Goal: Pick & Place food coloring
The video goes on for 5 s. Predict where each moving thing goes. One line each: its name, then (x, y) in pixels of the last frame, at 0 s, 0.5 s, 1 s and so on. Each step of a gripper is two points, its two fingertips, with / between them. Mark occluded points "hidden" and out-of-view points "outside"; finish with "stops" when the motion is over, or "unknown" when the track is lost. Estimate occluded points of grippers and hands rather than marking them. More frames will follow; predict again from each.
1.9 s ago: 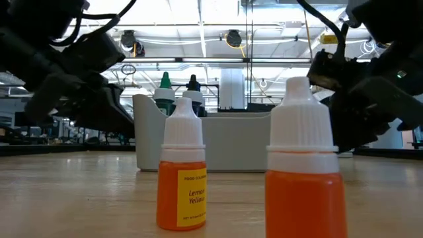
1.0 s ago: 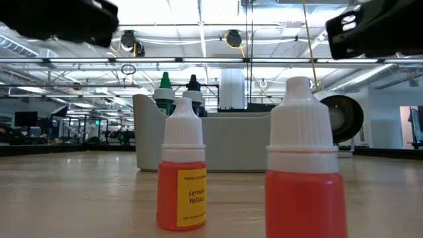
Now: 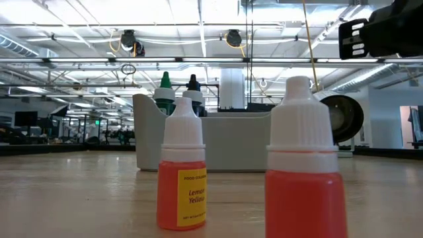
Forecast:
lemon yellow food coloring bottle: (182, 167) (182, 167) (182, 167) (182, 167) (182, 167) (182, 167) (182, 167) (182, 167) (181, 153) (179, 94) hidden
robot's left gripper: outside (200, 43)/(162, 4) (215, 91)/(177, 53) (205, 131)/(174, 121) (211, 141)/(187, 138) (211, 141)/(188, 135) (215, 138)/(193, 131) (211, 140)/(184, 133) (205, 137)/(197, 136) (187, 40)/(176, 34) outside
robot's right gripper: (359, 37)/(359, 37) (361, 31)/(361, 31) (360, 31)/(360, 31) (360, 32)/(360, 32) (360, 32)/(360, 32) (358, 18)/(358, 18) (361, 39)/(361, 39) (360, 39)/(360, 39) (360, 39)/(360, 39) (360, 42)/(360, 42) (361, 45)/(361, 45)

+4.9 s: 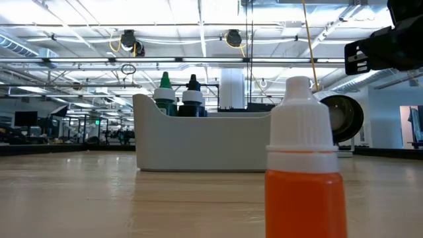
lemon yellow food coloring bottle: hidden (126, 0) (177, 1) (221, 26) (252, 51) hidden hidden hidden (252, 108) hidden hidden
robot's left gripper: outside outside outside outside (257, 51)/(259, 48) (264, 90)/(266, 89) (261, 107)/(263, 107) (258, 118)/(260, 118) (257, 98)/(259, 98) (258, 122)/(259, 122) (258, 121)/(259, 122)

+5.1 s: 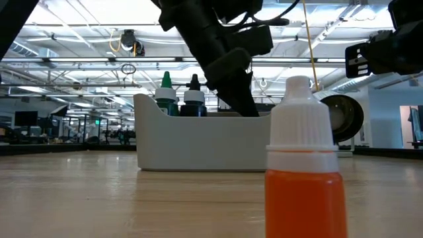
robot's left gripper: (258, 122)/(258, 123) (258, 136)/(259, 137) (261, 135)/(262, 136) (258, 129)/(261, 130) (218, 26)/(215, 16) (152, 13)/(152, 12) (125, 34)/(125, 33) (95, 35)/(95, 35) (105, 68)/(105, 68) (115, 69)/(114, 69) (114, 92)/(114, 93)
robot's right gripper: (362, 51)/(362, 51) (362, 51)/(362, 51) (362, 51)/(362, 51) (362, 51)/(362, 51) (362, 52)/(362, 52) (362, 53)/(362, 53) (365, 67)/(365, 67) (366, 65)/(366, 65) (364, 53)/(364, 53) (345, 60)/(345, 60) (332, 68)/(332, 68)

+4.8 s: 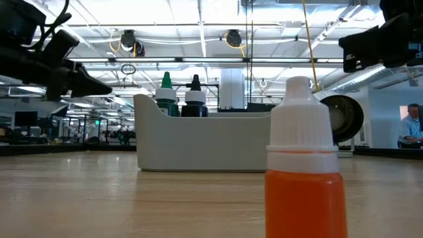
orange food coloring bottle: (304, 169) (304, 169) (304, 169) (304, 169) (304, 169) (304, 169) (304, 169) (304, 169) (299, 167) (292, 165) (286, 163)
robot's left gripper: (114, 90)/(114, 90) (115, 87)/(115, 88) (116, 85)/(116, 85) (116, 82)/(116, 82) (117, 78)/(117, 79) (117, 78)/(117, 78) stops
robot's right gripper: (345, 61)/(345, 61) (328, 57)/(328, 57) (320, 20)/(320, 20) outside outside outside outside outside/(221, 63) (251, 166)/(221, 153) (272, 199)/(243, 181) (257, 185)/(245, 178)

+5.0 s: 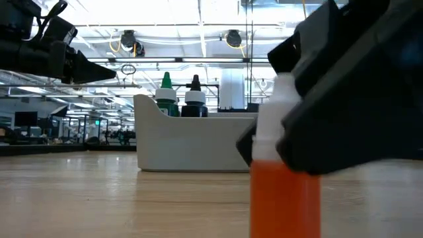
orange food coloring bottle: (286, 163) hidden hidden (243, 25) (247, 34) (234, 54) (247, 52) (257, 50) (251, 57) (246, 75) (242, 83)
robot's left gripper: (118, 75)/(117, 74) (118, 74)/(117, 74) (118, 75)/(117, 74) (117, 77)/(117, 77) (117, 81)/(117, 80) (116, 82)/(116, 81) (115, 86)/(115, 85) stops
robot's right gripper: (257, 185)/(245, 178) outside outside (237, 30)/(237, 31) (239, 37)/(241, 37) (226, 53)/(229, 52) (250, 65)/(252, 66) (253, 49)/(255, 50) (248, 55)/(250, 57) (240, 72)/(242, 73) (237, 74)/(238, 76)

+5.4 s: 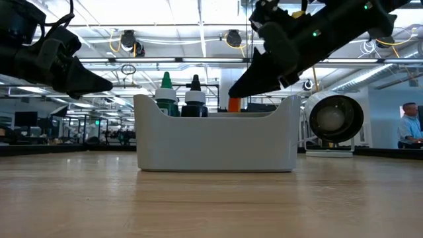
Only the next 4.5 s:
orange food coloring bottle: (235, 99) (237, 103) (242, 108) (242, 108) (242, 108) (243, 107) (243, 111) (243, 116) (240, 108) (238, 100)
robot's left gripper: (114, 88)/(114, 86) (114, 88)/(114, 87) (115, 84)/(115, 83) (117, 78)/(116, 77) (116, 78)/(116, 77) (116, 78)/(116, 77) (116, 78)/(116, 77) (116, 79)/(116, 78) (116, 79)/(116, 78) (115, 83)/(115, 82)
robot's right gripper: (230, 98)/(232, 99) (232, 103)/(234, 103) (237, 108)/(239, 109) (237, 109)/(239, 109) (237, 109)/(239, 109) (237, 108)/(239, 108) (238, 109)/(240, 108) (238, 116)/(240, 115) (231, 107)/(233, 107) (229, 89)/(231, 91)

